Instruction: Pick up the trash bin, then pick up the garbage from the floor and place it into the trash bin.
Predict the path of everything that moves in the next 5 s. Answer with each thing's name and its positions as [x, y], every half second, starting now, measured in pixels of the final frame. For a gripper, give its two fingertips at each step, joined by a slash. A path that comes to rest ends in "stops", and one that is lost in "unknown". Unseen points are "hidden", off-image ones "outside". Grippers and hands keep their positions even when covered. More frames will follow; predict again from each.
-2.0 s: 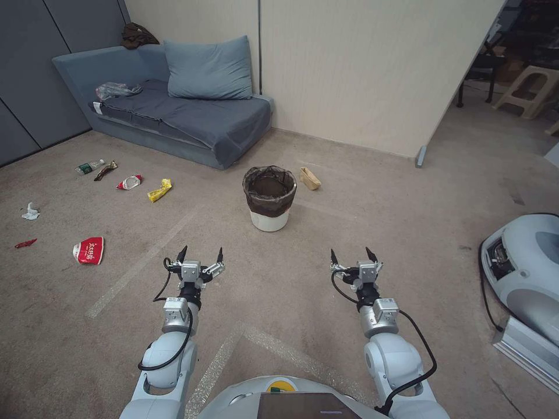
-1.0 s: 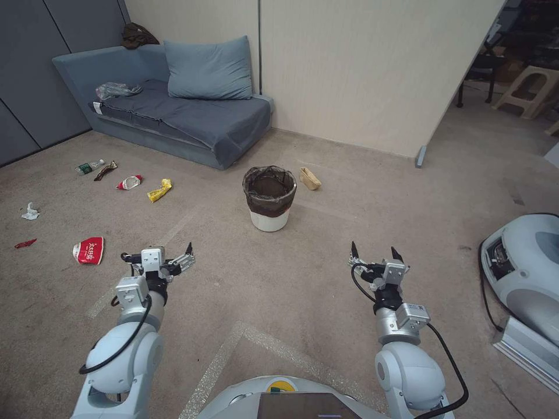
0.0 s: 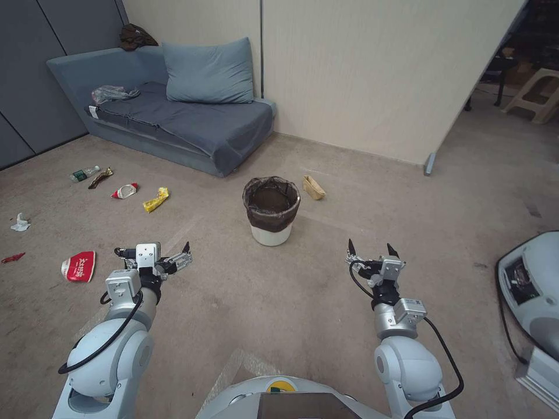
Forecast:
white trash bin with black liner: [272, 210] [271, 235] [270, 260] [270, 285] [270, 284] [270, 283] [269, 283] [267, 283] [265, 283] [267, 283] [270, 284]
brown paper bag: [314, 188] [317, 204] [321, 220] [324, 236] stops
yellow snack wrapper: [156, 201] [145, 219] [134, 237] [123, 256] stops
robot's left gripper: [148, 244]/[189, 241] [148, 243]/[189, 240] [146, 243]/[188, 240] [159, 246]/[197, 246] [205, 263]/[236, 267] [217, 277]/[246, 282] [217, 282]/[245, 285] [222, 283]/[249, 284] [230, 284]/[247, 285] [237, 283]/[239, 283] [240, 270]/[241, 270]
robot's right gripper: [388, 244]/[352, 239] [387, 244]/[351, 239] [386, 245]/[350, 240] [387, 249]/[351, 244] [384, 252]/[348, 247] [380, 254]/[345, 250] stops

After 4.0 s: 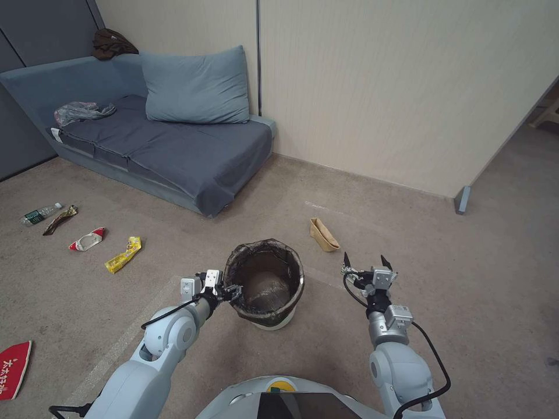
white trash bin with black liner: [265, 283] [267, 283] [270, 284] [266, 273] [259, 264] [254, 261] [251, 260] [248, 258] stops
brown paper bag: [324, 236] [324, 236] [324, 236] [324, 236] [324, 236] [327, 250] [332, 271] [335, 278] stops
yellow snack wrapper: [123, 256] [123, 256] [123, 256] [123, 256] [123, 256] [114, 273] [100, 298] [96, 305] stops
robot's left gripper: [230, 284]/[247, 285] [237, 283]/[239, 283] [240, 270]/[241, 270] [232, 242]/[233, 242] [221, 237]/[221, 237] [217, 234]/[217, 234] [217, 235]/[217, 235] [212, 233]/[212, 233] stops
robot's right gripper: [381, 256]/[346, 252] [380, 256]/[345, 252] [380, 255]/[345, 252] [380, 256]/[345, 252] [378, 251]/[344, 248] [379, 251]/[344, 248] [378, 250]/[343, 248] [382, 246]/[348, 245] [356, 257]/[329, 255] [344, 275]/[318, 274] [349, 280]/[323, 278]

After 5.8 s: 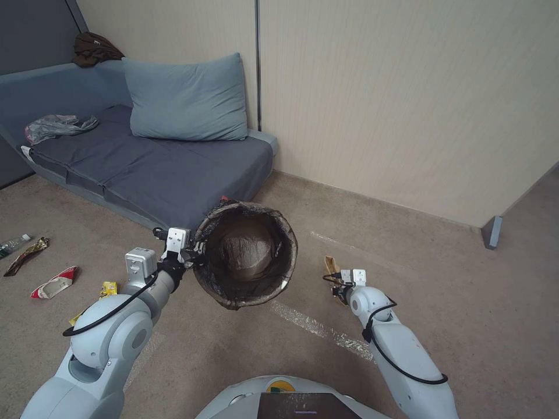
brown paper bag: [337, 279] [342, 272] [335, 237] [298, 203] [273, 221] [249, 238] [226, 236] [237, 255] [237, 264] stops
robot's right gripper: [337, 285]/[332, 285] [340, 284]/[340, 284] [342, 232]/[341, 232] [308, 212]/[308, 212] [299, 221]/[299, 221] [274, 249]/[274, 250] [240, 245]/[238, 247] [254, 233]/[239, 249] [273, 206]/[248, 225] [345, 132]/[313, 138] [415, 210]/[377, 207]

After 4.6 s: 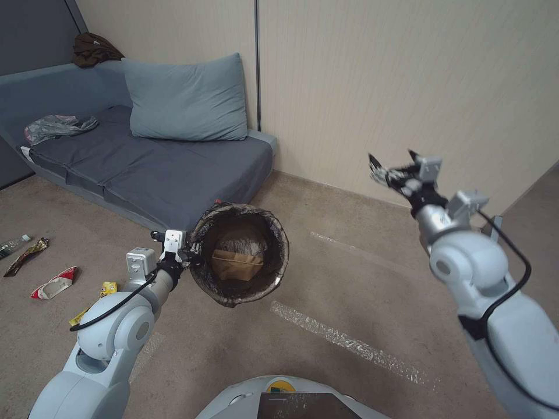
yellow snack wrapper: [95, 306] [97, 305] [126, 285] hidden hidden hidden hidden [293, 234] [315, 237] [321, 239] [323, 243]
robot's right gripper: [390, 127]/[353, 132] [414, 215]/[375, 211] [412, 222]/[374, 218] [404, 224]/[368, 221] [402, 227]/[366, 223] [401, 228]/[365, 224] [401, 228]/[365, 225] [401, 230]/[364, 227] [400, 230]/[364, 227] [404, 230]/[366, 227] [398, 229]/[362, 226]

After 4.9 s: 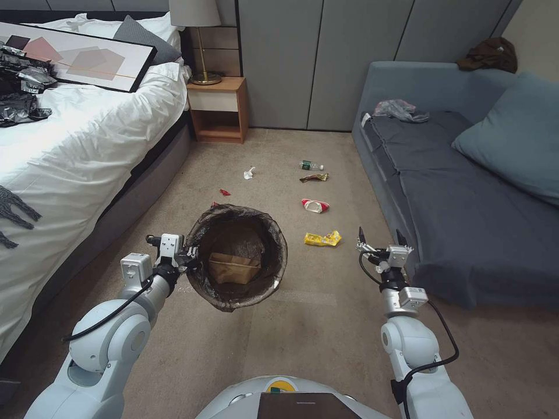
yellow snack wrapper: [322, 239] [327, 259] [331, 278] [335, 295] stops
robot's right gripper: [398, 229]/[362, 227] [396, 229]/[360, 226] [397, 228]/[361, 226] [401, 228]/[364, 225] [402, 232]/[365, 228] [366, 260]/[335, 257] [355, 272]/[327, 275] [359, 275]/[332, 281] [368, 275]/[342, 287] [348, 259]/[327, 278] [321, 262]/[304, 285]

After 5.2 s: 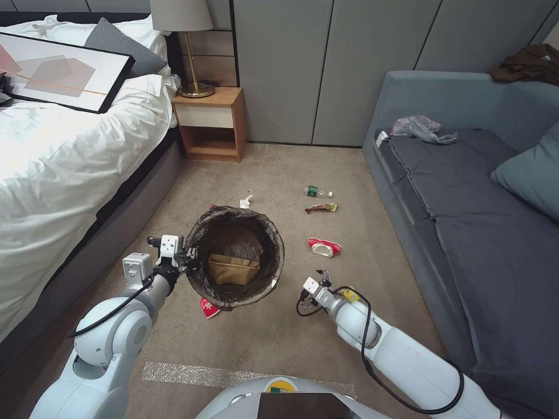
yellow snack wrapper: [336, 299] [336, 299] [336, 299] [336, 299] [336, 299] [335, 299] [339, 300] [336, 278] [320, 237] [281, 216] [242, 237]
robot's right gripper: [316, 271]/[300, 294] [320, 285]/[305, 307] [329, 290]/[313, 312] [331, 294]/[316, 316] [337, 291]/[322, 312] [332, 296]/[324, 308] [331, 301]/[331, 302] [336, 277]/[336, 277] [328, 243]/[327, 243] [321, 229]/[321, 229] [268, 199]/[268, 199]

